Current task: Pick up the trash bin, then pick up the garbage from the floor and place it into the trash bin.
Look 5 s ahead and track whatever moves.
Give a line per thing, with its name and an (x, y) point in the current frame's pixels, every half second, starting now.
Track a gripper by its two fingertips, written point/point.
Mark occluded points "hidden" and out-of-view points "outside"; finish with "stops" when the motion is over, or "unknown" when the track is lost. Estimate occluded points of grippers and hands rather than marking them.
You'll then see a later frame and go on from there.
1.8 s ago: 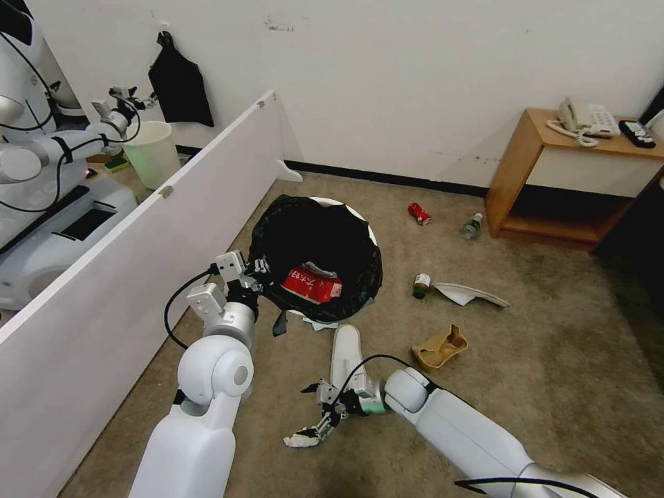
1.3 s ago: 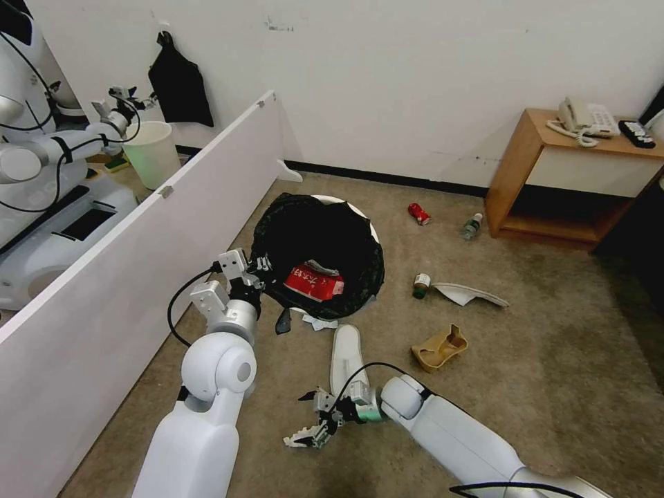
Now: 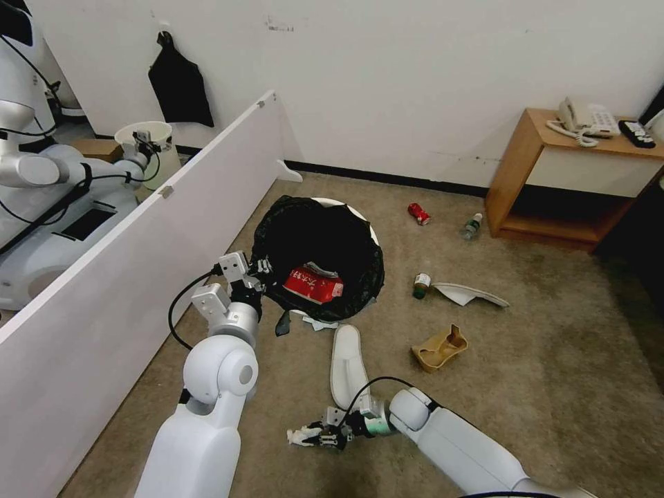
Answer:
white trash bin with black liner: (317, 260) (317, 260) (315, 261) (315, 261) (315, 263) (314, 264) (314, 266) (316, 267) (324, 269) (352, 273) (364, 275)
crumpled white tissue: (305, 436) (308, 431) (342, 416) (363, 383) (386, 342) (410, 301) (426, 265) (412, 246) (395, 234) (371, 250) (355, 270)
robot's left gripper: (263, 251)/(265, 251) (263, 252)/(265, 251) (261, 252)/(263, 252) (261, 253)/(263, 252) (260, 254)/(262, 254) (259, 255)/(261, 255) (258, 257)/(260, 256) (260, 257)/(261, 257) (272, 260)/(274, 260) (301, 262)/(303, 262) (310, 262)/(312, 262)
robot's right gripper: (307, 431)/(306, 441) (309, 430)/(309, 430) (341, 412)/(341, 412) (365, 385)/(365, 385) (397, 346)/(397, 346) (424, 306)/(424, 307) (434, 268)/(434, 269) (422, 238)/(422, 238) (397, 237)/(397, 237) (376, 256)/(376, 256) (361, 267)/(361, 267)

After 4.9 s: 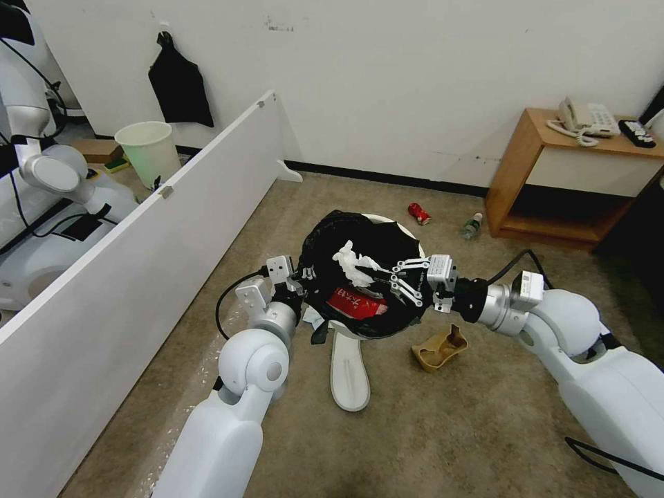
white trash bin with black liner: (363, 275) (365, 276) (362, 276) (346, 268) (329, 256) (323, 249) (318, 244) (318, 246) stops
crumpled white tissue: (356, 265) (351, 290) (344, 304) (331, 297) (318, 285) (313, 280) (308, 276) (309, 278) (309, 280) stops
robot's left gripper: (310, 262)/(312, 262) (308, 262)/(310, 262) (308, 265)/(310, 265) (291, 258)/(293, 257) (270, 245)/(272, 244) (262, 239)/(264, 238) (261, 238)/(263, 237) (261, 239)/(263, 238) (263, 242)/(265, 241) stops
robot's right gripper: (362, 267)/(362, 267) (367, 251)/(359, 269) (393, 227)/(372, 271) (431, 168)/(397, 217) (467, 162)/(424, 186) (462, 196)/(421, 210) (431, 263)/(395, 273) (403, 301)/(369, 310) (381, 334)/(348, 340) (365, 343)/(333, 347) (368, 347)/(336, 351)

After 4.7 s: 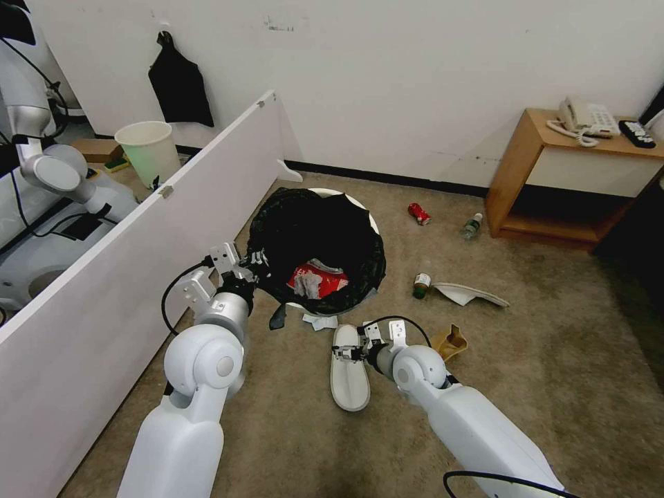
white slipper: (350, 368) (350, 368) (350, 368) (350, 368) (350, 368) (350, 368) (350, 368) (349, 368) (349, 367) (357, 354) (394, 324)
robot's right gripper: (366, 343)/(334, 347) (366, 354)/(336, 358) (354, 359)/(338, 362) (348, 355)/(348, 355) (345, 353)/(345, 353) (352, 357)/(335, 360) (357, 356)/(326, 363) (355, 362)/(337, 365) (346, 362)/(346, 362) (351, 352)/(351, 352) (392, 318)/(392, 318)

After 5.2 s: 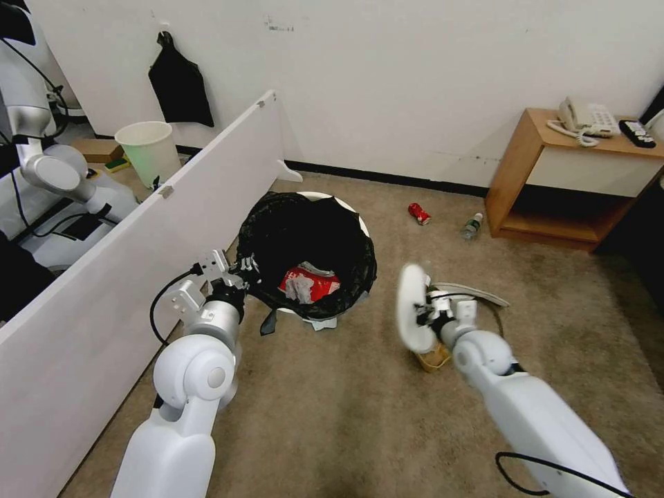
white trash bin with black liner: (307, 256) (310, 261) (328, 293) (354, 317) (370, 321) (367, 318) (365, 316) (363, 314) (339, 293) (320, 256) (320, 238)
crumpled white tissue: (299, 288) (303, 293) hidden hidden hidden hidden hidden hidden hidden (299, 284) (300, 259)
white slipper: (415, 309) (450, 245) (436, 170) (409, 146) (378, 191) (365, 227) (360, 249) (351, 302) (329, 285) (309, 256) (310, 239)
robot's left gripper: (250, 250)/(252, 249) (255, 255)/(257, 254) (266, 280)/(268, 279) (301, 302)/(303, 301) (318, 300)/(320, 299) (311, 296)/(313, 296) (310, 296)/(312, 295) (307, 294)/(309, 294) (285, 276)/(287, 275) (265, 242)/(267, 242) (264, 223)/(266, 223)
robot's right gripper: (416, 303)/(416, 303) (454, 246)/(454, 246) (449, 163)/(449, 163) (422, 153)/(421, 154) (381, 214)/(381, 214) (376, 239)/(376, 239) (385, 225)/(373, 238) (398, 216)/(368, 246) (446, 166)/(404, 184) (495, 194)/(449, 190) (499, 204)/(452, 200)

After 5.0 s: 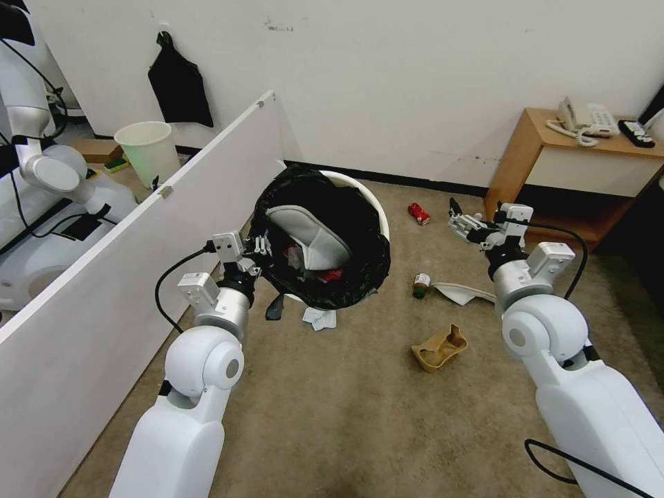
white trash bin with black liner: (320, 238) (320, 239) (320, 238) (320, 238) (320, 238) (319, 238) (319, 237) (319, 237) (318, 238) (314, 241) (307, 243)
crumpled white tissue: (300, 259) (300, 260) (300, 260) (300, 260) (300, 260) (300, 261) (299, 260) (299, 259) (299, 261) (295, 266) (289, 269)
white slipper: (310, 239) (310, 240) (310, 240) (310, 240) (310, 240) (309, 241) (309, 240) (309, 240) (308, 241) (304, 245) (298, 247)
robot's left gripper: (264, 223)/(266, 223) (263, 225)/(265, 225) (263, 225)/(265, 224) (263, 225)/(265, 224) (264, 225)/(266, 225) (263, 226)/(265, 226) (263, 225)/(265, 225) (263, 225)/(265, 225) (263, 225)/(265, 225) (261, 231)/(263, 230) (252, 233)/(254, 232)
robot's right gripper: (499, 204)/(452, 200) (495, 205)/(448, 201) (493, 205)/(447, 201) (491, 204)/(445, 200) (490, 202)/(445, 198) (489, 203)/(443, 199) (488, 202)/(443, 199) (490, 202)/(444, 200) (490, 203)/(444, 200) (494, 245)/(449, 237) (497, 298)/(451, 294)

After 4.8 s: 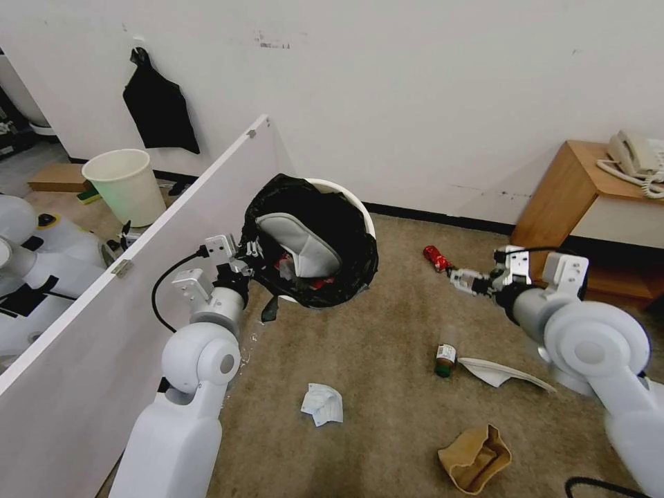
white trash bin with black liner: (309, 242) (303, 244) (299, 246) (299, 247) (298, 249) (297, 250) (295, 251) (292, 251) stops
crumpled white tissue: (290, 268) (286, 270) (282, 272) (283, 273) (281, 275) (279, 276) (277, 277) stops
white slipper: (300, 246) (294, 248) (289, 250) (290, 251) (288, 253) (287, 254) (286, 255) (282, 256) stops
robot's left gripper: (254, 232)/(256, 231) (246, 235)/(249, 235) (243, 236)/(245, 236) (244, 238)/(246, 238) (242, 240)/(244, 240) (241, 242)/(243, 241) (239, 242)/(241, 242) (235, 243)/(237, 242) stops
robot's right gripper: (494, 277)/(449, 269) (495, 332)/(448, 332) (498, 388)/(452, 394) (498, 410)/(452, 419) (498, 426)/(453, 436) (500, 429)/(456, 435) (499, 426)/(456, 428) (493, 438)/(451, 438) (496, 440)/(455, 438) (484, 444)/(444, 443) (480, 441)/(442, 439)

